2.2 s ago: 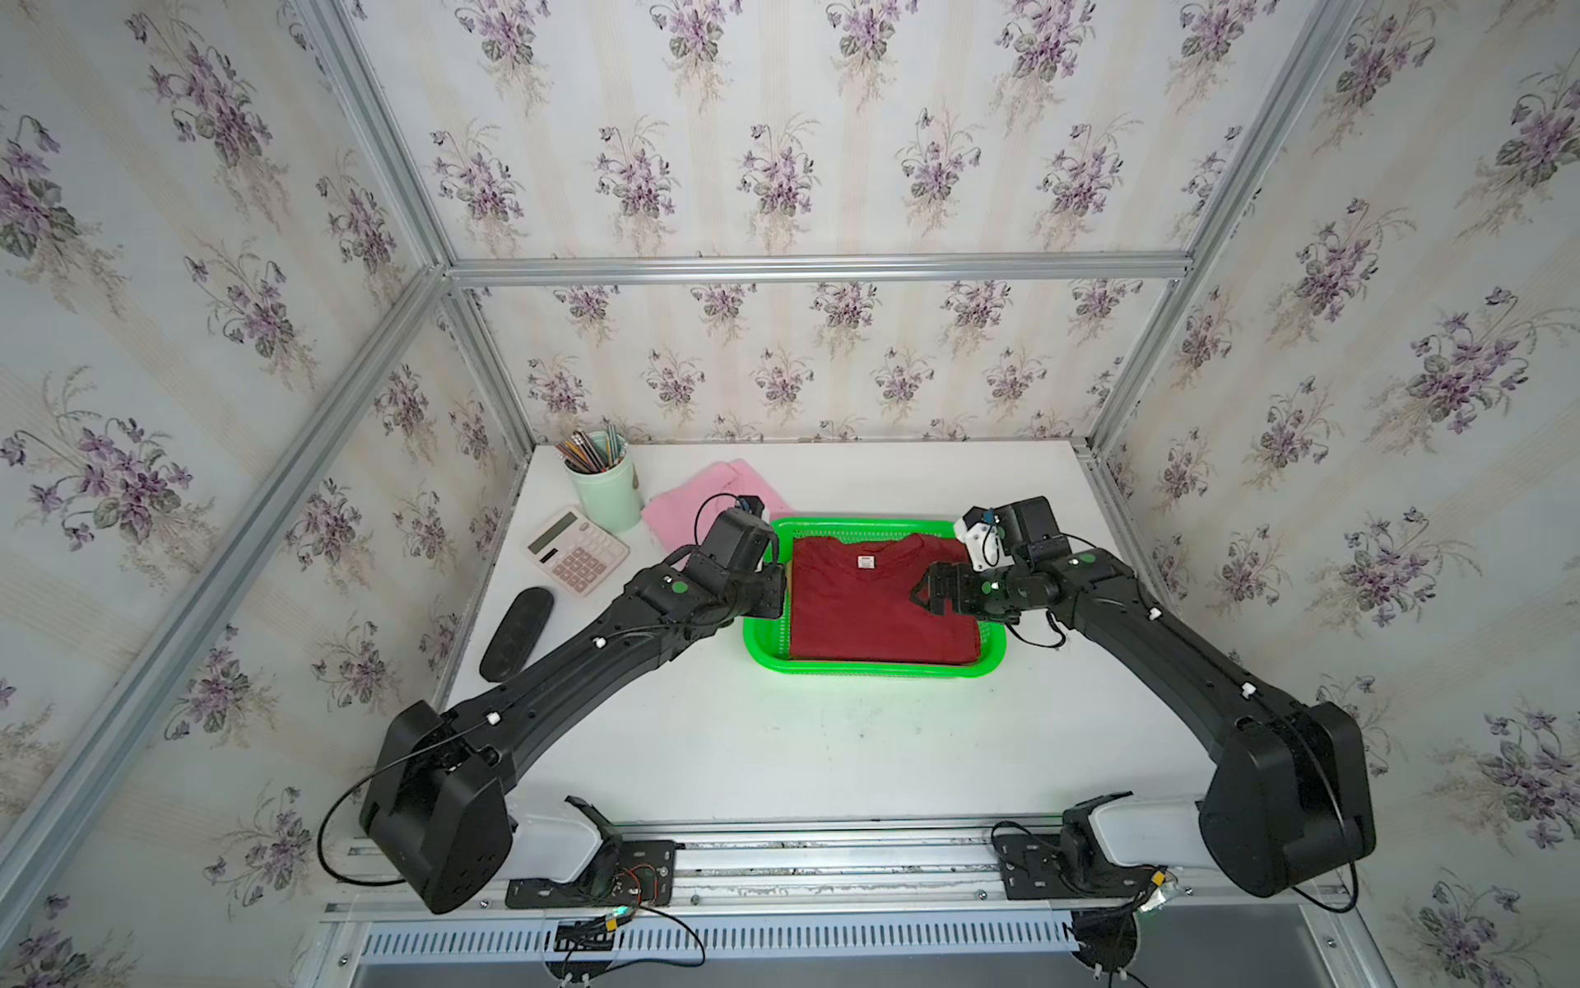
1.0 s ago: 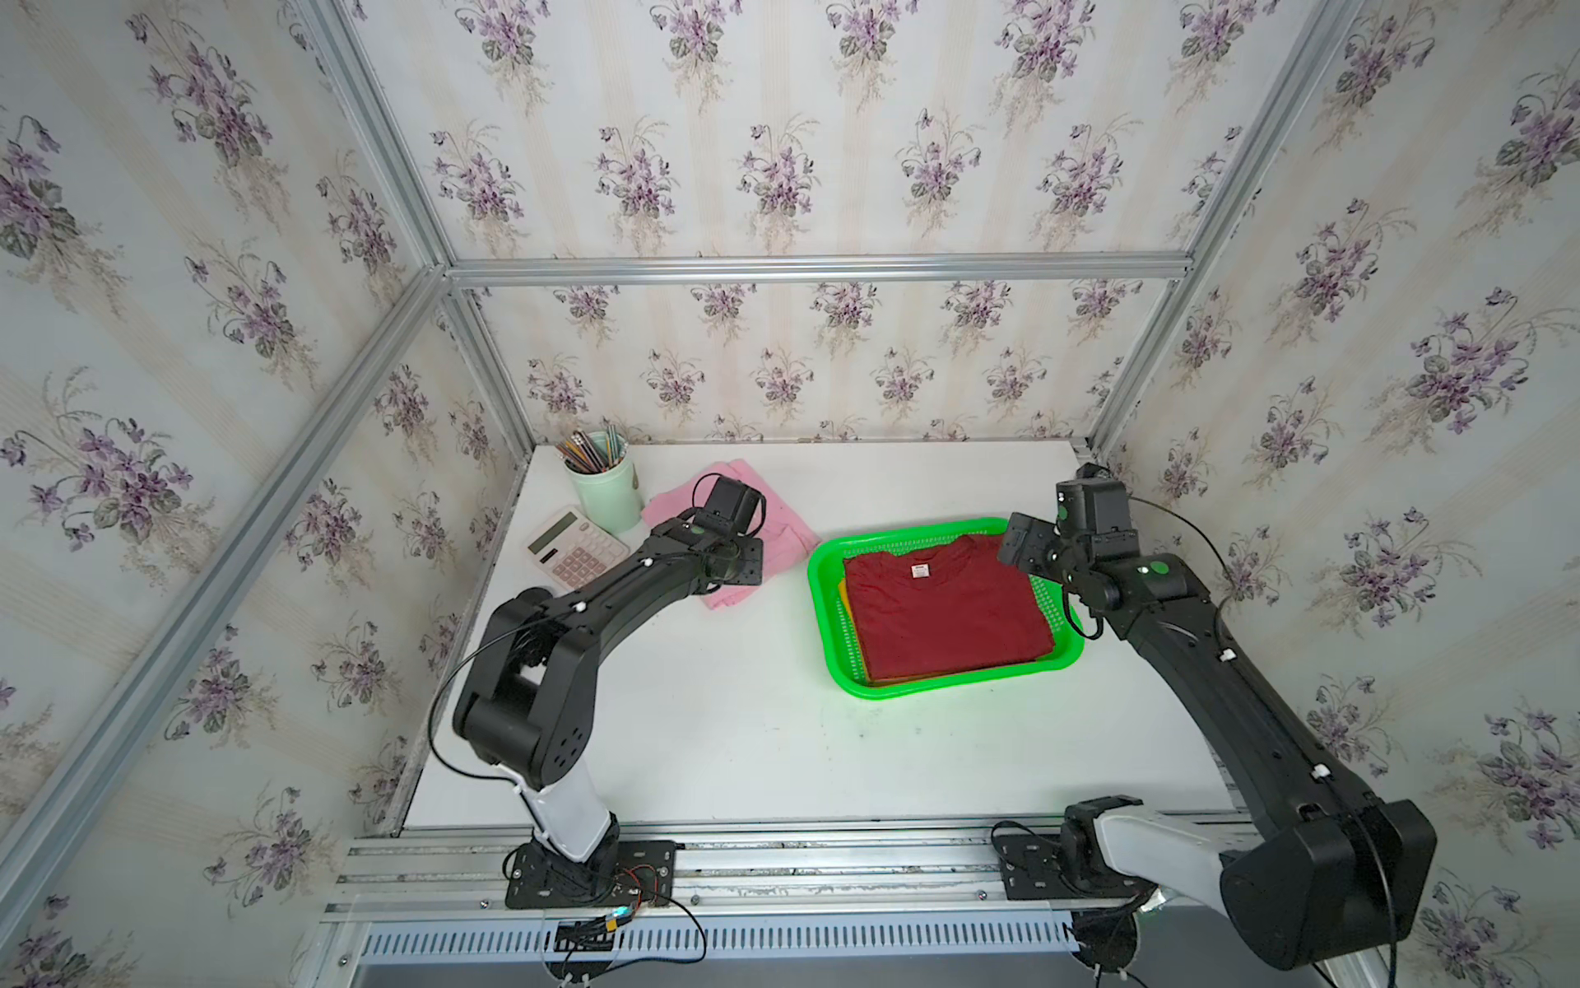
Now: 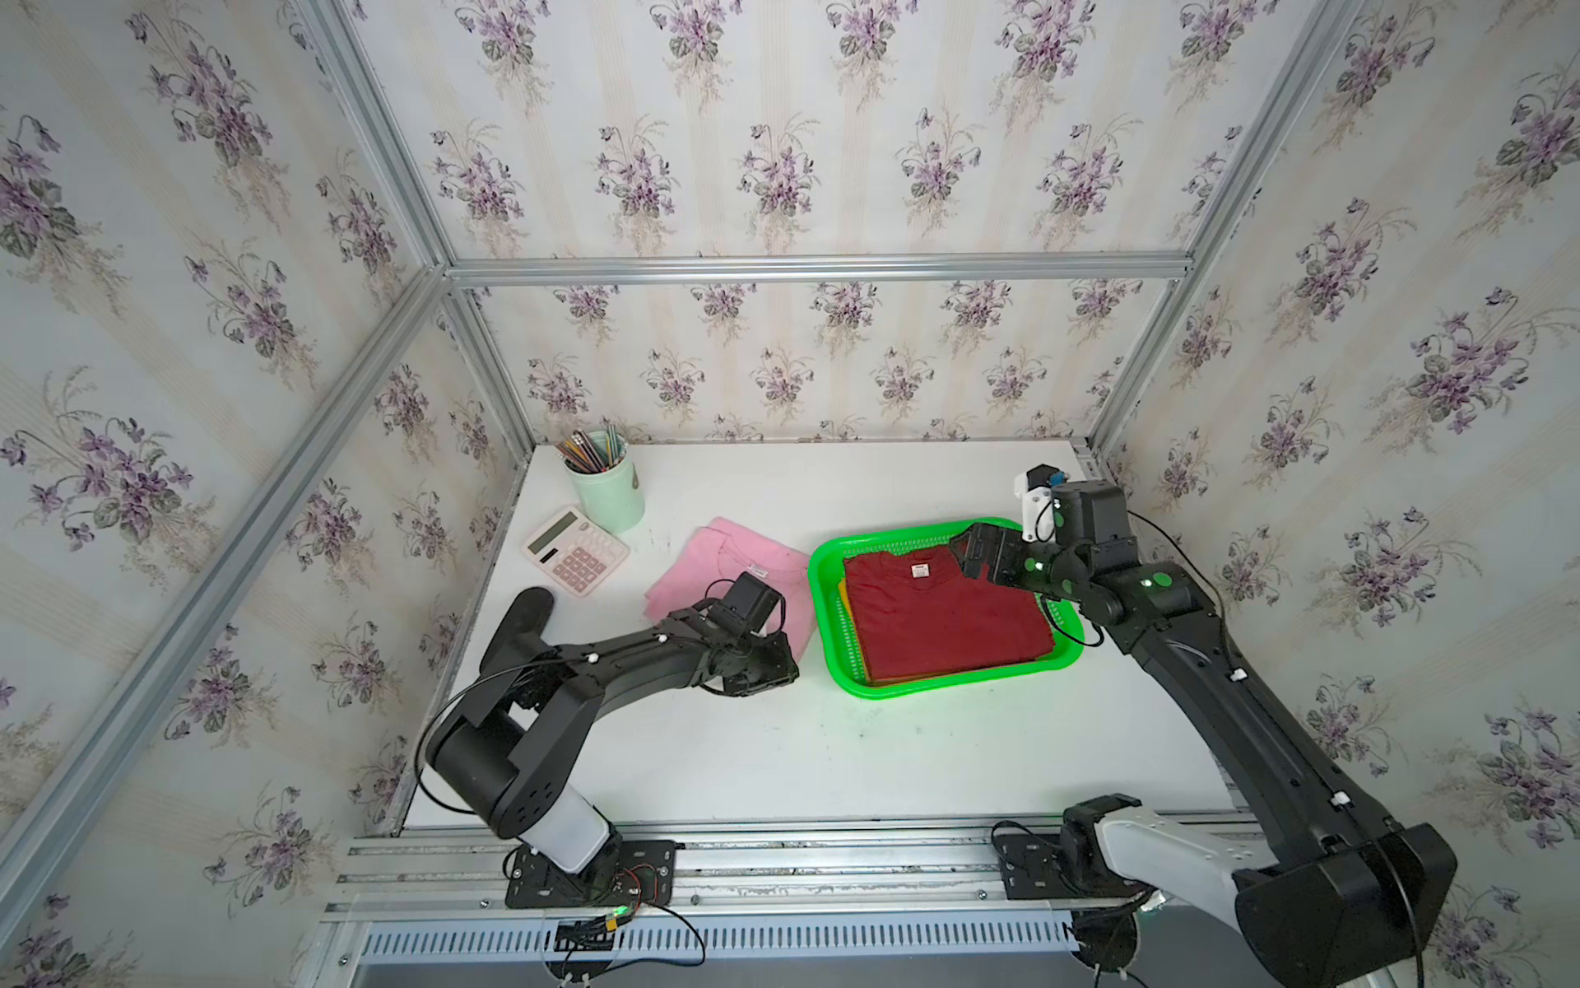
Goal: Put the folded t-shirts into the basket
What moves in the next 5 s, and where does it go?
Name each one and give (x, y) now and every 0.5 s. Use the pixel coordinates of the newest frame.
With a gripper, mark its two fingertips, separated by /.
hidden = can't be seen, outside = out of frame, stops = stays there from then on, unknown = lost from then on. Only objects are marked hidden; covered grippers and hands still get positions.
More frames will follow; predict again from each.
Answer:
pink folded t-shirt: (731, 595) (734, 601) (731, 607) (719, 623) (709, 686) stops
robot's left gripper: (775, 680)/(797, 673) (703, 652)/(737, 633) (566, 682)/(589, 646) (555, 706)/(574, 668) (554, 716)/(571, 675) (600, 692)/(614, 641) (640, 672)/(648, 624) (646, 666)/(650, 636) (631, 660)/(640, 620) (639, 658)/(646, 623) (645, 643)/(645, 642)
robot's right gripper: (950, 543)/(1006, 555) (832, 570)/(889, 559) (705, 603)/(738, 584) (690, 649)/(703, 634) (689, 760)/(697, 728) (679, 714)/(698, 656) (726, 630)/(761, 576) (721, 628)/(753, 582) (726, 634)/(758, 591) (725, 636)/(757, 593) (745, 652)/(769, 606)

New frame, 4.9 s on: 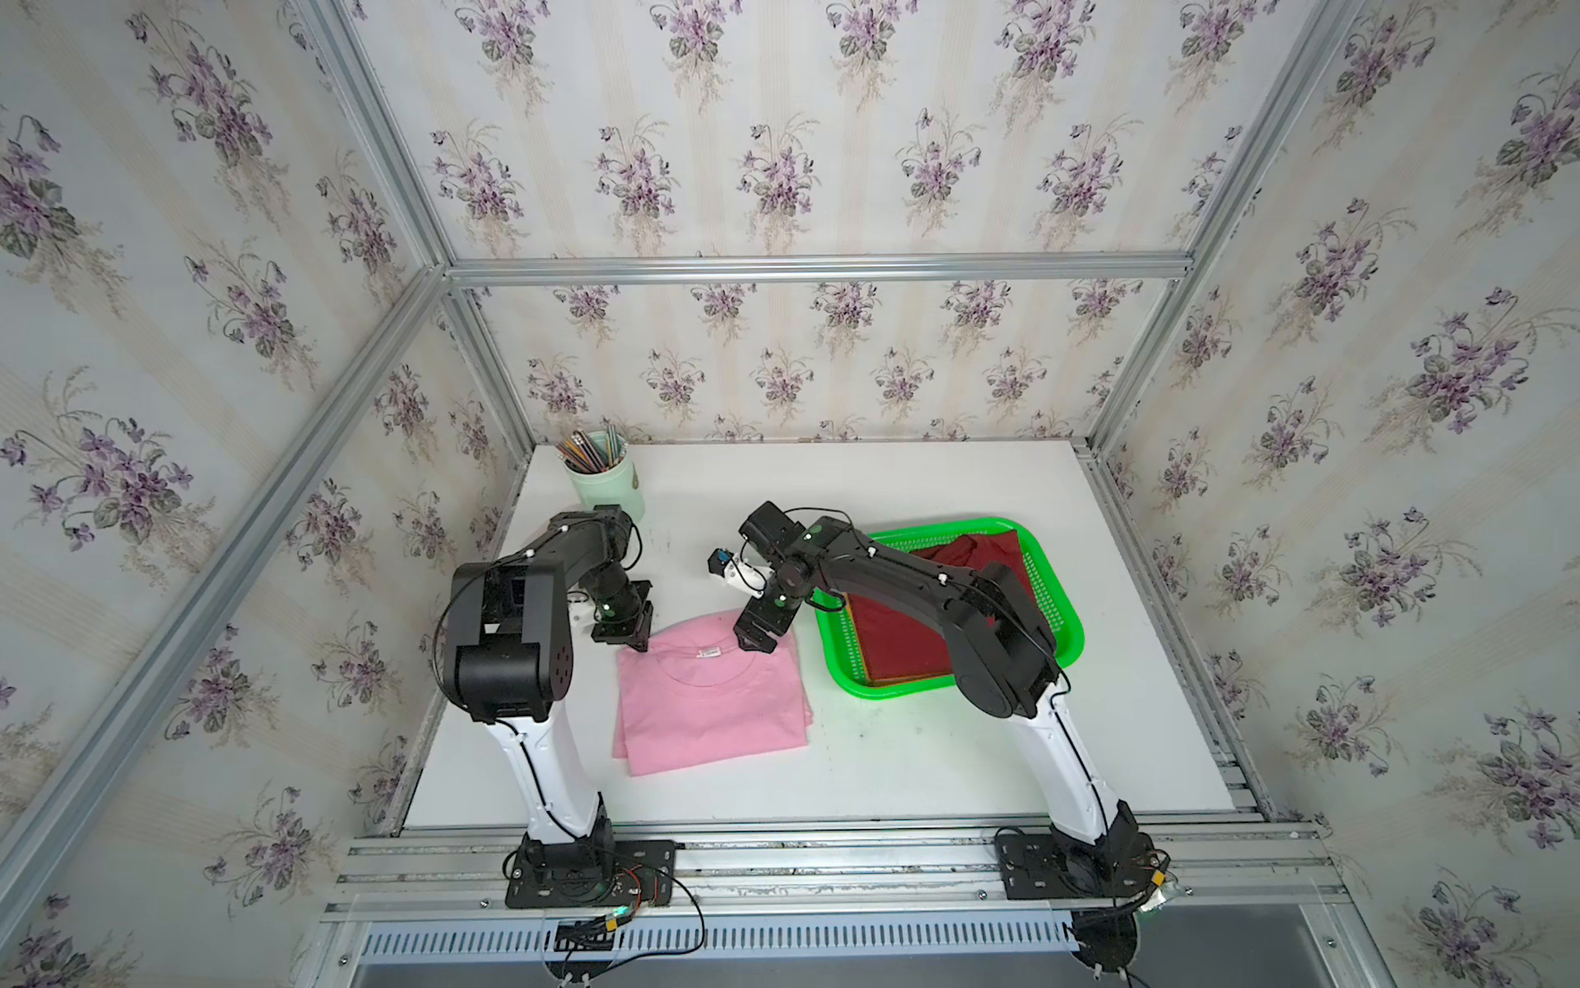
pink folded t-shirt: (711, 692) (708, 689) (707, 685) (699, 686) (698, 683) (735, 644) (801, 652) (855, 680) (819, 693) (697, 703) (717, 698)
green plastic basket: (945, 605) (953, 605) (957, 603) (958, 603) (959, 603) (960, 603) (958, 601) (962, 598) (944, 604) (834, 622) (803, 622)
dark red folded t-shirt: (945, 608) (951, 608) (954, 606) (955, 605) (957, 605) (958, 605) (958, 603) (958, 603) (949, 607) (845, 623) (818, 625)
robot's left gripper: (644, 648)/(645, 645) (647, 647)/(649, 643) (651, 633)/(653, 630) (654, 620)/(656, 617) (653, 609)/(655, 606) (665, 589)/(667, 585) (728, 607)/(730, 602) (832, 628)/(834, 625) (759, 635)/(761, 631) (633, 668)/(634, 664) (597, 672)/(598, 667)
robot's right gripper: (742, 648)/(767, 603) (758, 651)/(772, 601) (766, 645)/(775, 603) (769, 650)/(773, 632) (770, 647)/(770, 644) (773, 614)/(775, 611) (856, 617)/(858, 613) (912, 634)/(915, 631) (863, 658)/(866, 656) (727, 649)/(729, 647) (721, 631)/(723, 628)

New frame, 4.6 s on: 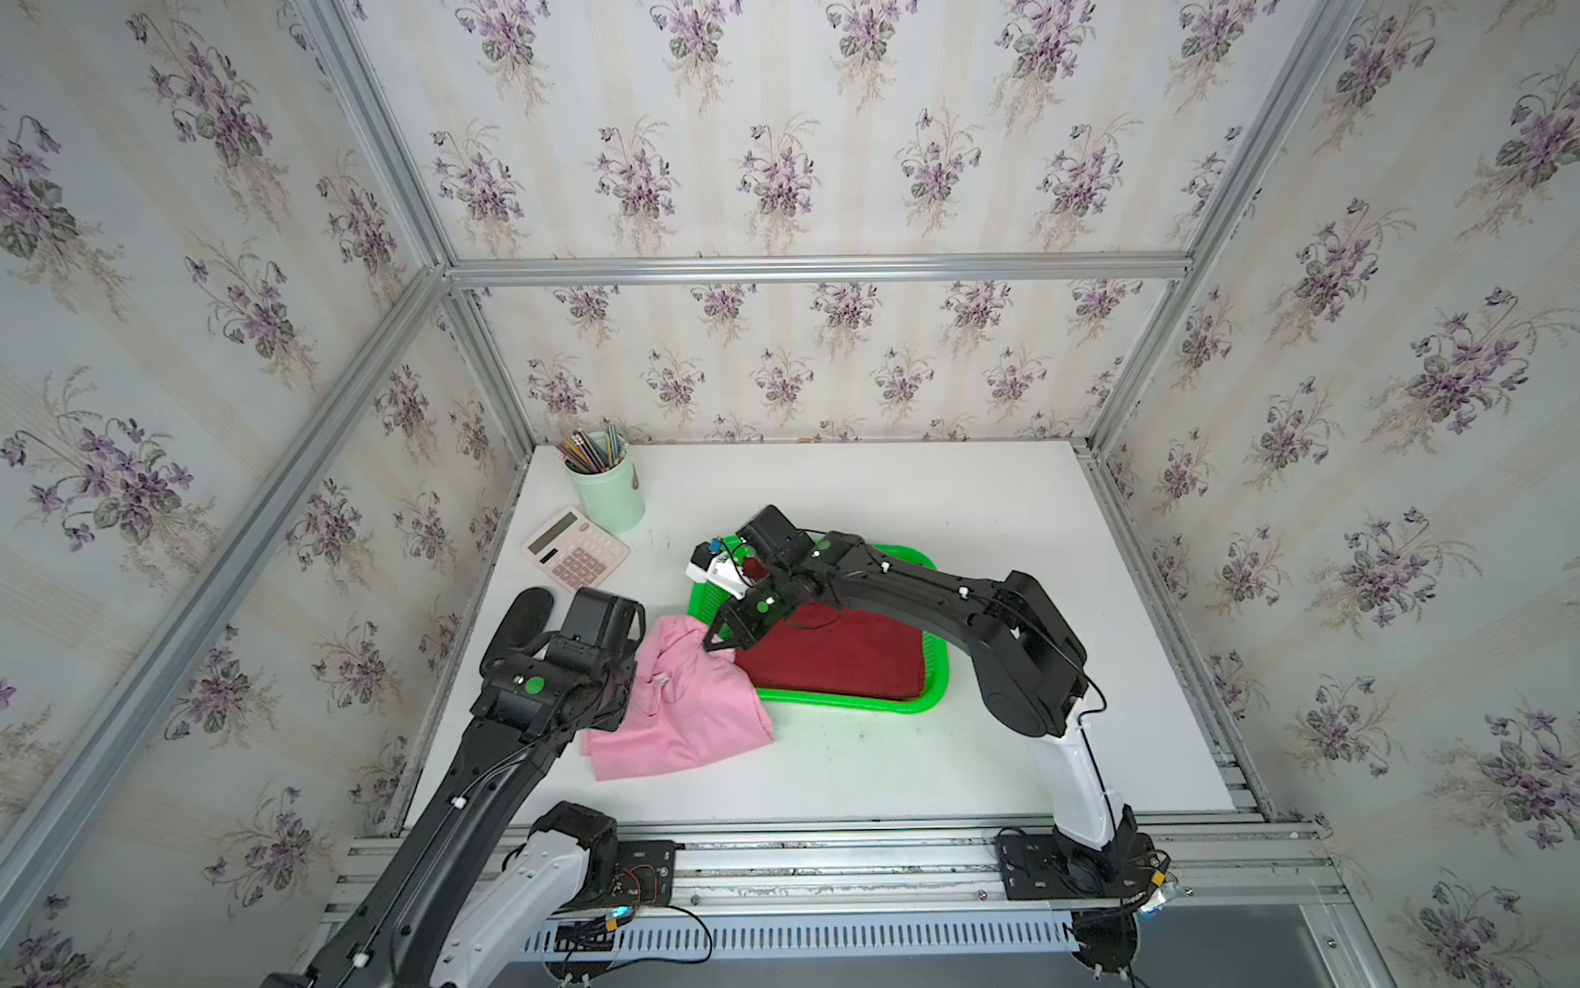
pink folded t-shirt: (679, 704) (723, 697) (759, 683) (783, 662) (797, 655) (809, 634) (807, 623) (807, 620) (807, 620) (807, 620) (827, 608)
robot's left gripper: (618, 674)/(619, 669) (608, 672)/(609, 666) (698, 627)/(699, 622) (727, 567)/(729, 563) (728, 582)/(730, 578) (736, 593)/(737, 589) (739, 562)/(740, 558) (714, 571)/(743, 521) (663, 518)/(722, 495) (720, 583)/(760, 598) (701, 637)/(733, 654)
robot's right gripper: (707, 644)/(709, 642) (740, 635)/(741, 632) (853, 662)/(855, 657) (882, 627)/(884, 623) (880, 599)/(883, 595) (875, 583)/(878, 580) (878, 568)/(881, 565) (881, 558)/(900, 544) (909, 562)/(961, 557) (888, 622)/(941, 623) (916, 603)/(971, 609)

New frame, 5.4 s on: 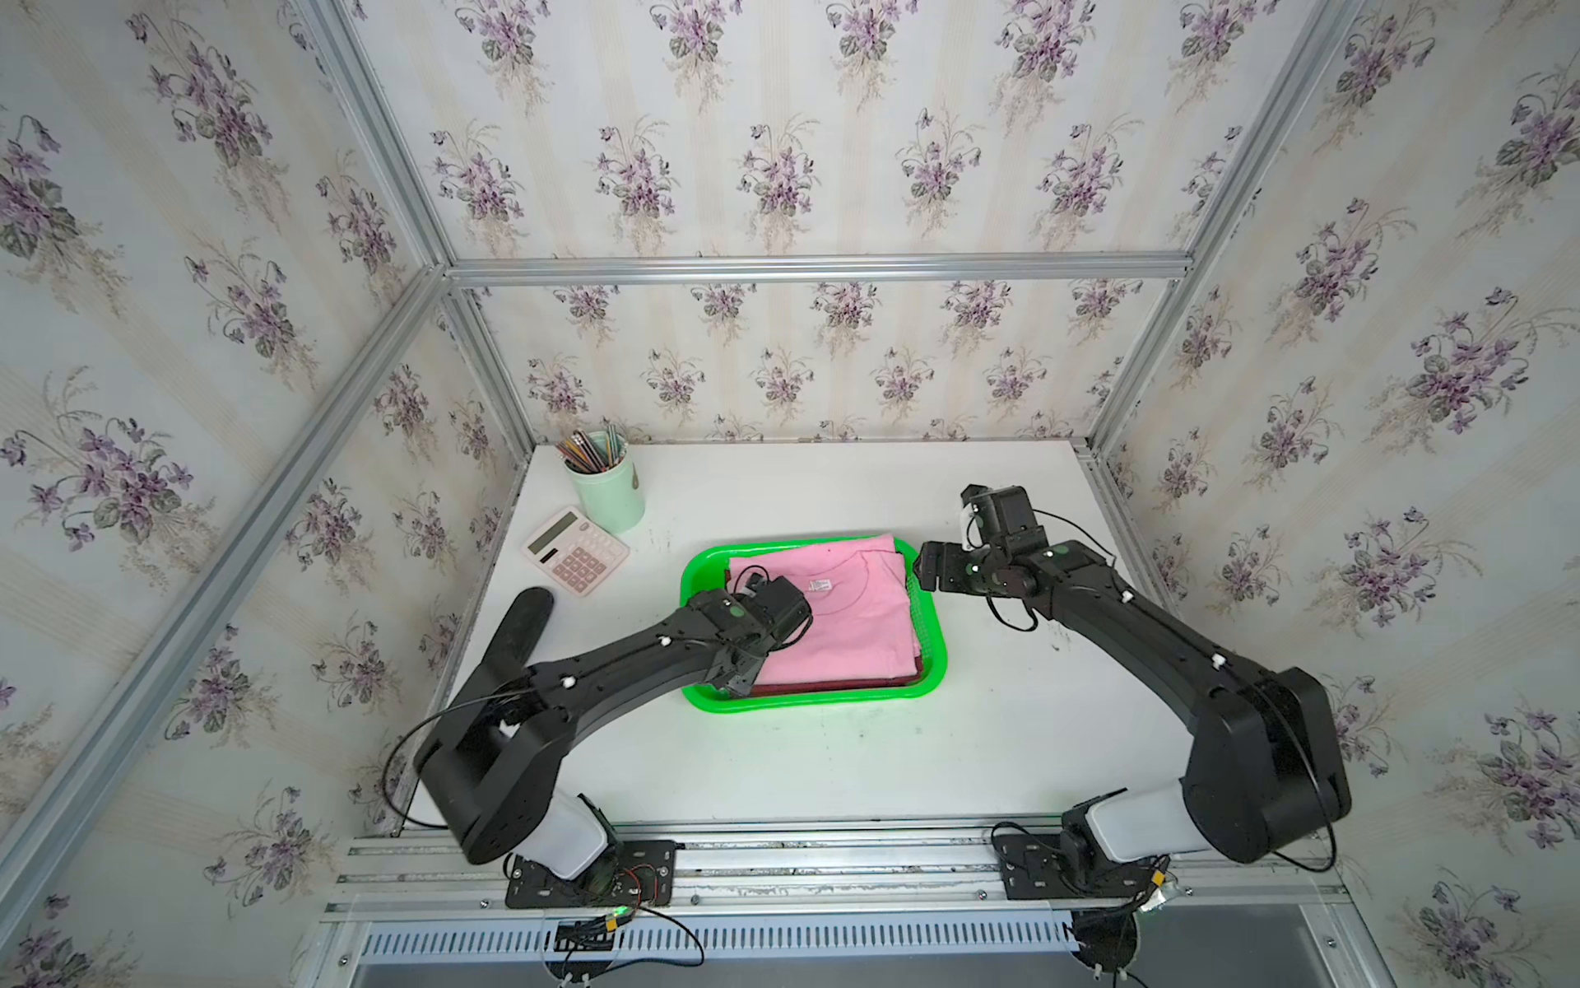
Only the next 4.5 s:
pink folded t-shirt: (825, 615) (825, 615) (825, 615) (859, 606) (875, 599) stops
green plastic basket: (812, 620) (812, 620) (814, 622) (855, 613) (871, 606) stops
dark red folded t-shirt: (822, 622) (822, 622) (824, 624) (859, 614) (875, 606) stops
robot's left gripper: (698, 648)/(730, 664) (653, 627)/(692, 620) (676, 667)/(699, 657) (748, 668)/(766, 663) (712, 623)/(763, 619) (596, 601)/(664, 592) (592, 587)/(655, 587) (600, 575)/(658, 577) stops
robot's right gripper: (914, 567)/(966, 572) (782, 636)/(784, 635) (770, 688)/(770, 687) (794, 615)/(812, 605) (947, 572)/(1014, 564) (1029, 593)/(1098, 610) (1008, 567)/(1070, 572) (1003, 560)/(1062, 564) stops

